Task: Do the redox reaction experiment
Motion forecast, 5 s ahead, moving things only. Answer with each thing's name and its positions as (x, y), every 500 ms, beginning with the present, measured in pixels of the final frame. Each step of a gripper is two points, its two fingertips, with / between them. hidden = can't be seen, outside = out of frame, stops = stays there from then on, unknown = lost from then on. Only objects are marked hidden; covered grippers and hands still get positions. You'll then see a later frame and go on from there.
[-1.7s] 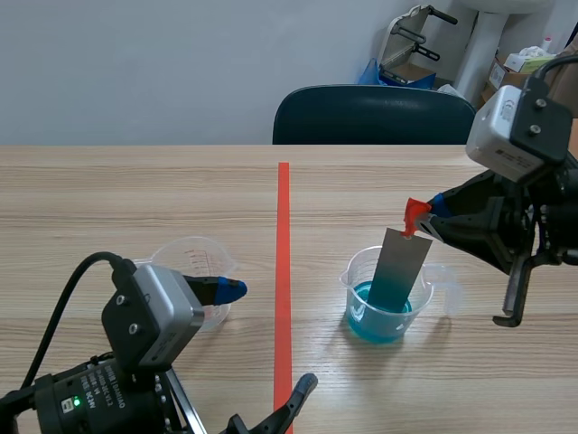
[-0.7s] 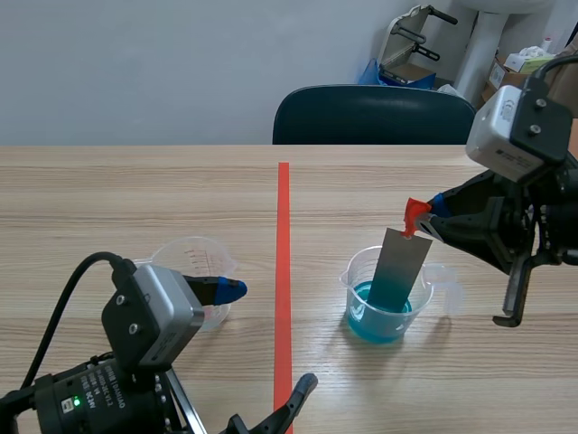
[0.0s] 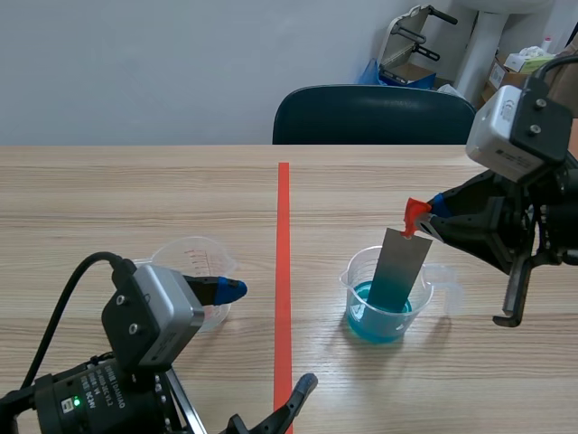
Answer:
metal strip with red tape tab: (398, 265) (398, 265) (398, 265) (398, 265) (401, 243) (405, 222) (412, 200) (411, 186) (411, 180) stops
robot's right gripper: (423, 217)/(424, 216) (423, 217)/(424, 216) (423, 217)/(424, 216) (423, 218)/(424, 216) (426, 212)/(426, 210) (430, 168)/(430, 166) (444, 129)/(445, 127) (445, 105)/(446, 103) (448, 97)/(449, 95) stops

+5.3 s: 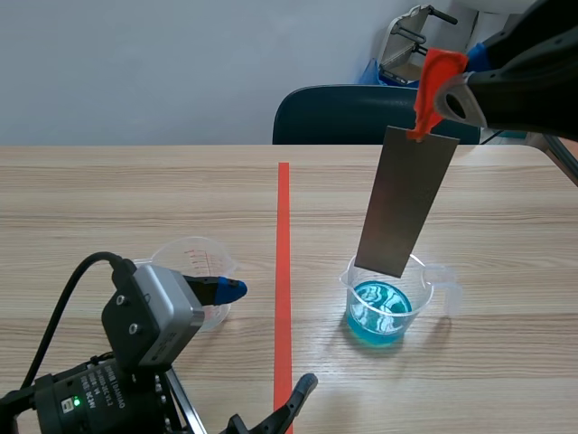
robot's left gripper: (241, 295)/(304, 371) (241, 295)/(304, 371) (241, 295)/(304, 371) (241, 295)/(304, 371) (241, 295)/(304, 371) (241, 295)/(304, 371) (262, 314)/(287, 344) (324, 274)/(324, 274) (328, 264)/(328, 264) (326, 263)/(326, 263) (230, 271)/(230, 271)

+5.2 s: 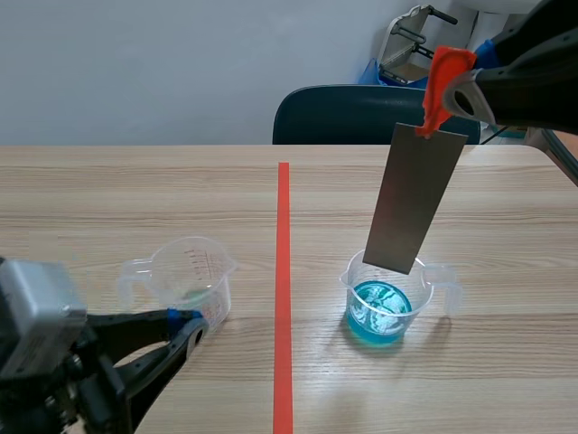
robot's left gripper: (198, 319)/(198, 319) (104, 365)/(104, 365) outside/(49, 345) outside/(74, 362) stops

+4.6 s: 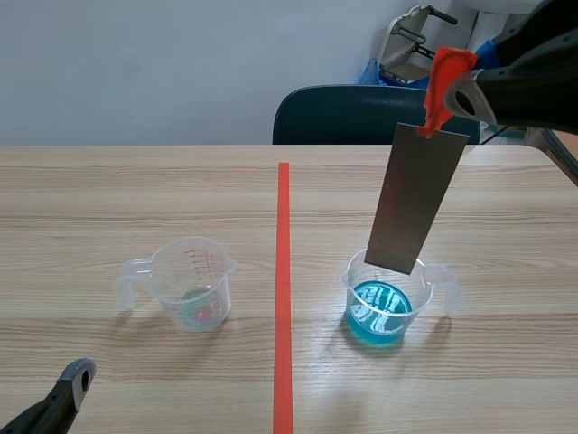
metal strip with red tape tab: (421, 178) (421, 178) (377, 166) (311, 163) (212, 172) (152, 181) (154, 190) (155, 195) stops
robot's right gripper: (458, 95)/(459, 93) (458, 95)/(459, 93) (439, 84)/(440, 82) (323, 76)/(324, 74) (206, 94)/(206, 92) (112, 104)/(113, 102) (132, 116)/(133, 114) stops

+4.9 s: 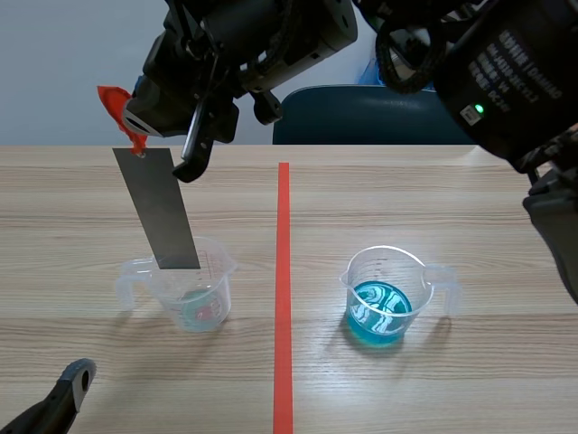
metal strip with red tape tab: (154, 194) (154, 194) (154, 194) (154, 194) (154, 194) (169, 210) (184, 229) (186, 239) (186, 245) (179, 259) (179, 259)
robot's right gripper: (134, 117)/(135, 115) (134, 117)/(135, 115) (134, 117)/(135, 115) (134, 117)/(135, 115) (134, 117)/(135, 115) (153, 129)/(153, 128) (176, 178)/(176, 177) (176, 184)/(177, 182) (173, 198)/(184, 174) (160, 226)/(192, 151) (159, 226)/(190, 150)

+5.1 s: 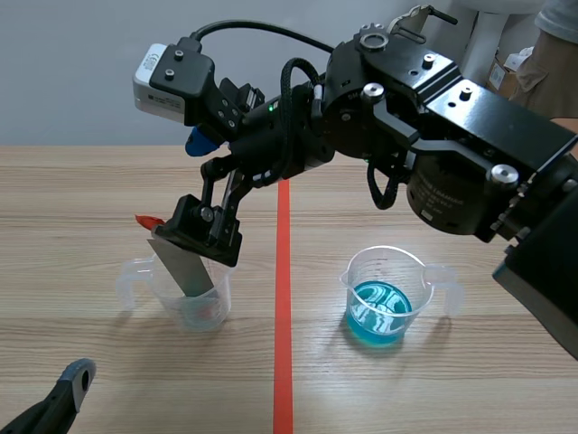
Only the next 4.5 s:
metal strip with red tape tab: (179, 259) (179, 259) (179, 259) (179, 259) (179, 259) (179, 259) (179, 258) (179, 272) (173, 302) (173, 302)
robot's left gripper: outside/(74, 362) outside/(74, 362) outside/(74, 362) outside/(74, 362) outside/(74, 362) outside/(74, 362) outside/(74, 362) outside/(74, 362) outside/(40, 296) outside/(16, 244)
robot's right gripper: (159, 226)/(190, 150) (159, 226)/(190, 150) (159, 226)/(190, 150) (159, 226)/(190, 150) (159, 226)/(190, 150) (158, 225)/(190, 150) (149, 220)/(183, 144) (151, 231)/(197, 148) (235, 213)/(304, 123) (355, 195)/(438, 116)

